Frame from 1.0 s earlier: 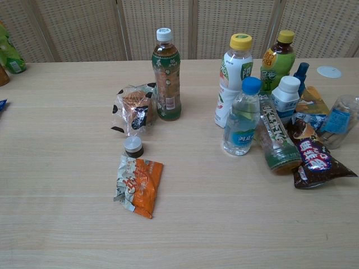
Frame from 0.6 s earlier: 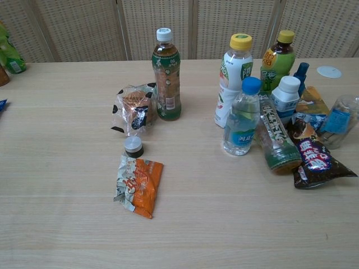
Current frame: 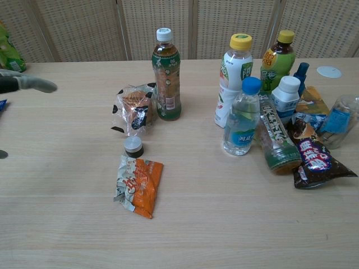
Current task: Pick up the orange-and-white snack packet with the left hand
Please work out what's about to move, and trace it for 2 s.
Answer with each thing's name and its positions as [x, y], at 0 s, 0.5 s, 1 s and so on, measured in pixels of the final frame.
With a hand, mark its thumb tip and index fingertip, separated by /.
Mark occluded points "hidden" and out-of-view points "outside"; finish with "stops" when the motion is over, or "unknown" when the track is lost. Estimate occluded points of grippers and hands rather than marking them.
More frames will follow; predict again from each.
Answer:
orange-and-white snack packet: [139, 185] [139, 185] [139, 185] [122, 181] [102, 98]
five-fingered robot hand: [7, 155]/[56, 89] [87, 192]/[137, 137] [121, 205]/[163, 159] [129, 191]/[134, 166] [116, 102]/[105, 80]

